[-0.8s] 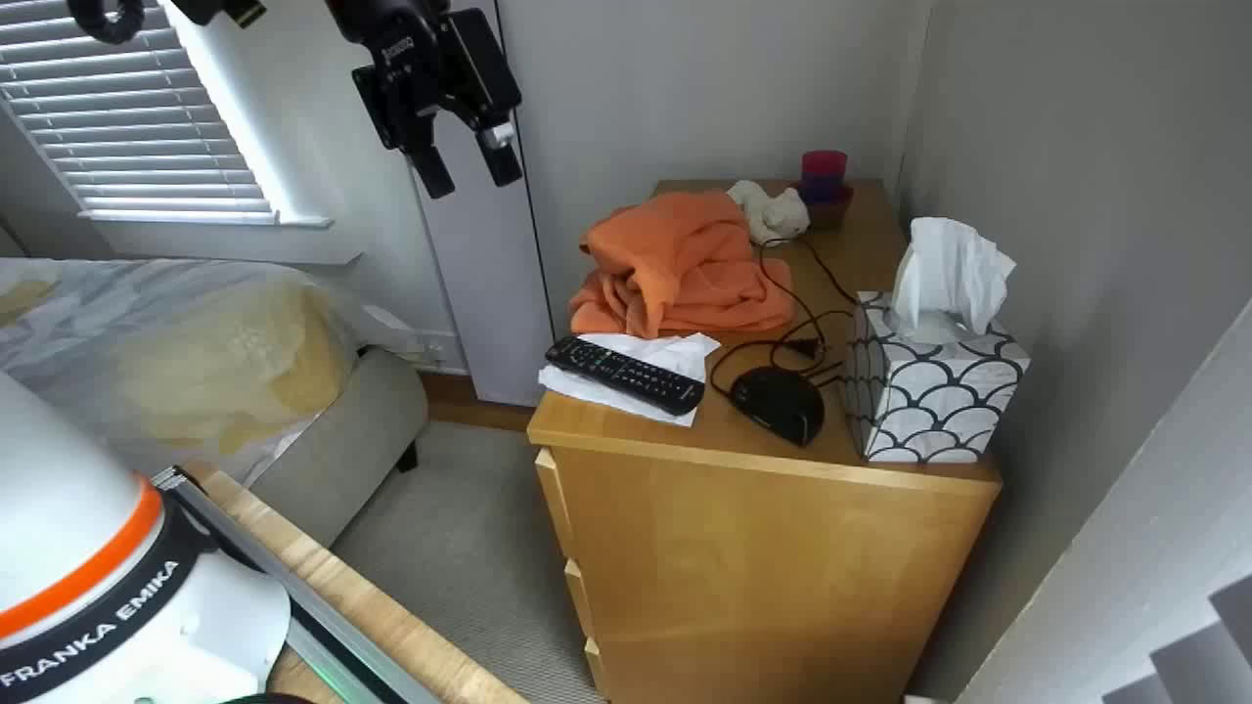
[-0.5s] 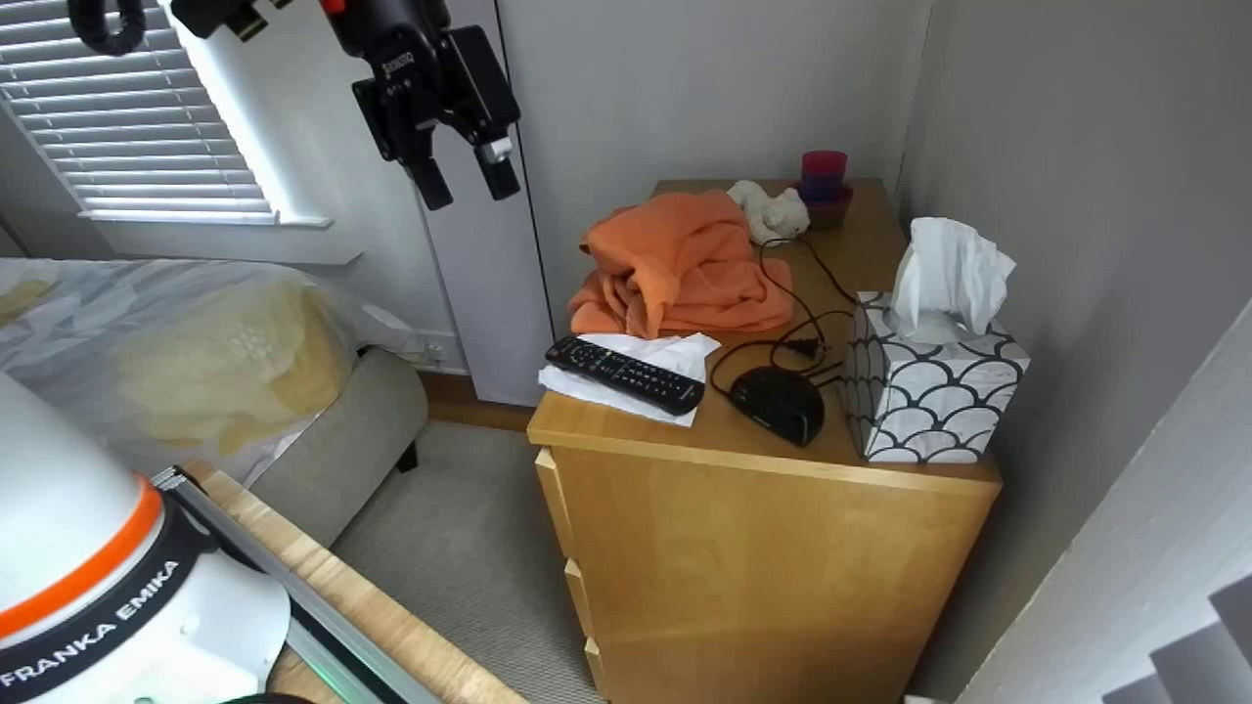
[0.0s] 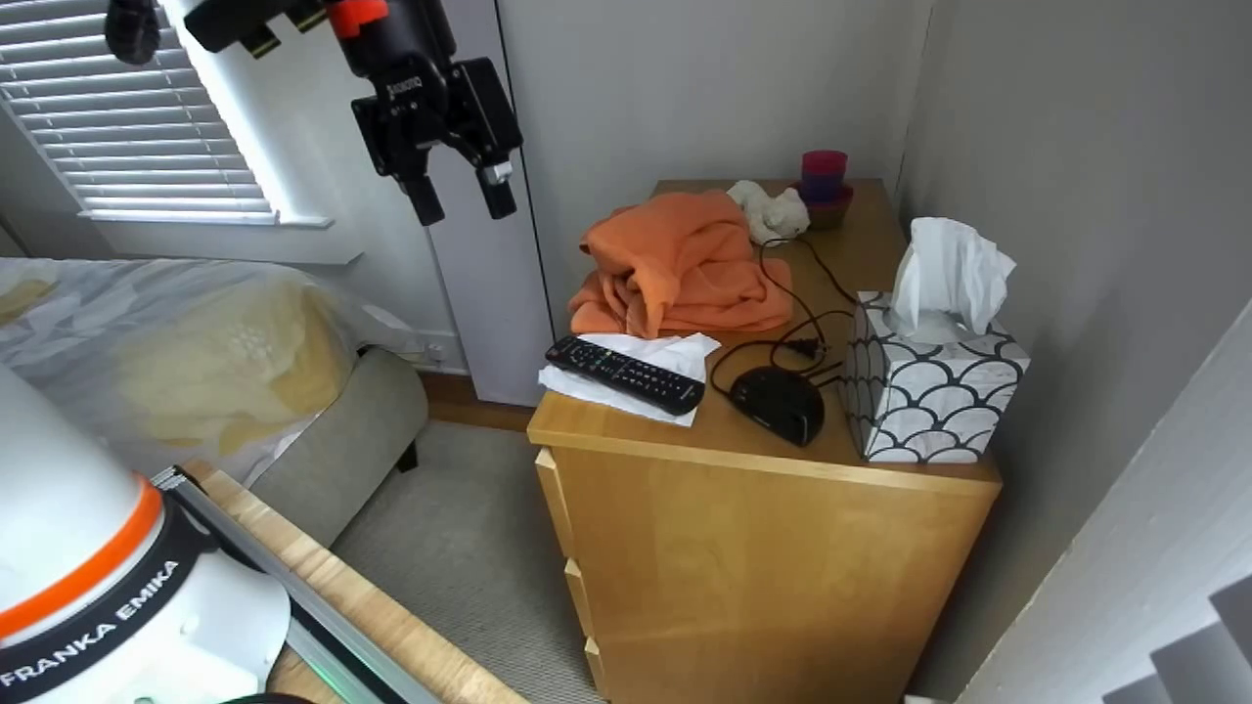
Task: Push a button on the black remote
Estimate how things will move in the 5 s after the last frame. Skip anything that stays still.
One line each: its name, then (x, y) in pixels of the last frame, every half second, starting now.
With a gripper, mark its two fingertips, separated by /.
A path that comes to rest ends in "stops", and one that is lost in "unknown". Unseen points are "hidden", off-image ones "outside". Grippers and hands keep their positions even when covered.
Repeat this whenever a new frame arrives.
gripper: (507, 216)/(440, 224) (547, 254)/(497, 252) (566, 295)/(554, 292) (583, 326)/(582, 325) (601, 336)/(601, 336) (605, 339)/(605, 339) (611, 338)/(610, 338) (611, 343)/(610, 343) (611, 347)/(611, 347) stops

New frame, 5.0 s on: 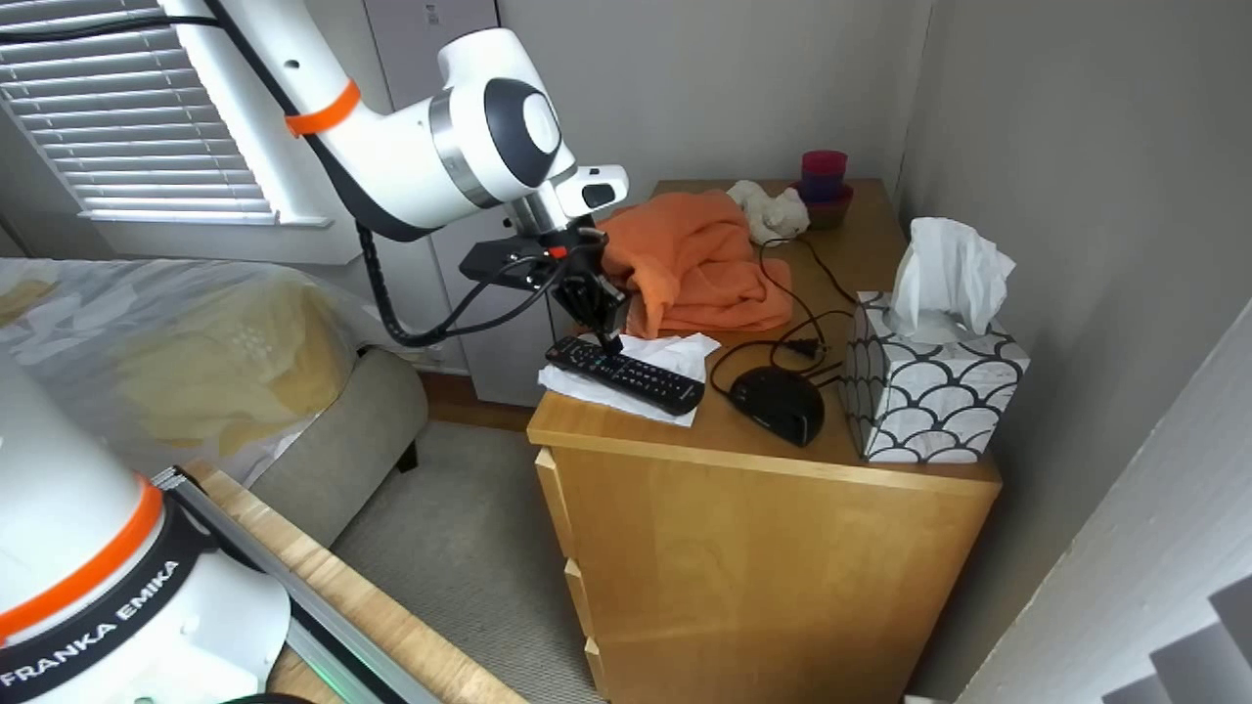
gripper: (616, 352)/(615, 352) (618, 350)/(617, 350) (617, 346)/(617, 346) (621, 346)/(621, 346) (619, 346)/(619, 346) (617, 346)/(617, 346) (618, 347)/(617, 347) (621, 346)/(621, 346) (622, 345)/(622, 345) (617, 326)/(617, 326) (593, 288)/(582, 284)

